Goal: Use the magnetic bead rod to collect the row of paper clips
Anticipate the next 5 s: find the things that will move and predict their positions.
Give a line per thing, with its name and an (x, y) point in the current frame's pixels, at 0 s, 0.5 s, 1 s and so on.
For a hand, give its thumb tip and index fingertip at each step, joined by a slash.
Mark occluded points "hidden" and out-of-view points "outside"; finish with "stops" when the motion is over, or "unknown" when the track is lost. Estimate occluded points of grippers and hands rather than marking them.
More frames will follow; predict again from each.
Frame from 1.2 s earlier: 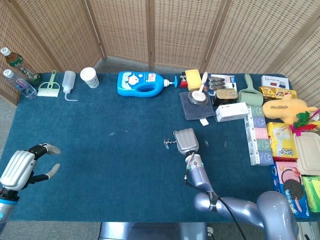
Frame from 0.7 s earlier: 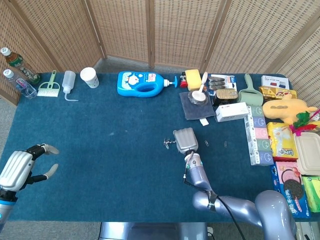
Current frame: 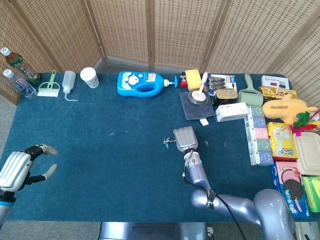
magnetic bead rod: (172, 141) (171, 139) (171, 137) (194, 136) (207, 137) (210, 142) (214, 137) (224, 138) (234, 143) (231, 141) (214, 133)
metal paper clip: (206, 143) (206, 143) (206, 143) (206, 143) (206, 143) (206, 143) (210, 140) (219, 140) (230, 146) (227, 143) (210, 136)
metal paper clip: (226, 144) (226, 144) (226, 144) hidden hidden hidden hidden (226, 144) (226, 145) (224, 142) (207, 135)
metal paper clip: (166, 145) (164, 138) (164, 136) (187, 134) (200, 135) (203, 140) (207, 136) (218, 136) (228, 141) (225, 138) (208, 131)
left robot hand: (55, 164)/(58, 153) (56, 164)/(58, 153) (57, 165)/(58, 152) (59, 166)/(60, 154) (60, 168)/(62, 156) (62, 168)/(63, 156) (62, 167)/(63, 156) (62, 168)/(63, 156) (62, 168)/(64, 157) (62, 168)/(64, 156) (58, 169)/(60, 157)
right robot hand: (178, 140)/(177, 136) (177, 137)/(175, 134) (177, 136)/(177, 131) (199, 135)/(199, 131) (212, 136)/(212, 132) (215, 140)/(216, 136) (219, 134)/(222, 133) (230, 134)/(231, 133) (240, 140)/(242, 138) (237, 136)/(240, 135) (221, 129)/(224, 128)

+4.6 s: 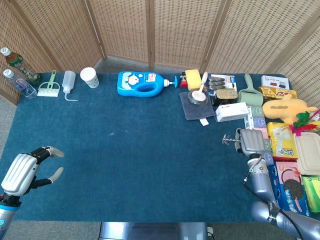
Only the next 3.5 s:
magnetic bead rod: (230, 140) (210, 131) (191, 129) (190, 133) (193, 132) stops
metal paper clip: (226, 143) (206, 134) (187, 133) (186, 136) stops
metal paper clip: (223, 142) (202, 133) (183, 131) (182, 136) (185, 136) stops
metal paper clip: (225, 137) (204, 129) (185, 127) (183, 131) stops
left robot hand: (62, 167)/(64, 155) (57, 169)/(58, 157) (45, 170)/(45, 158) (42, 170)/(43, 158) (42, 169)/(42, 157) (34, 168)/(34, 157) (28, 172)/(27, 163) (30, 175)/(30, 164)
right robot hand: (237, 136)/(239, 134) (217, 127)/(221, 126) (196, 125)/(198, 124) (193, 127)/(195, 126) (202, 129)/(206, 116) (229, 129)/(235, 119) (256, 149)/(260, 142) (263, 162)/(267, 155)

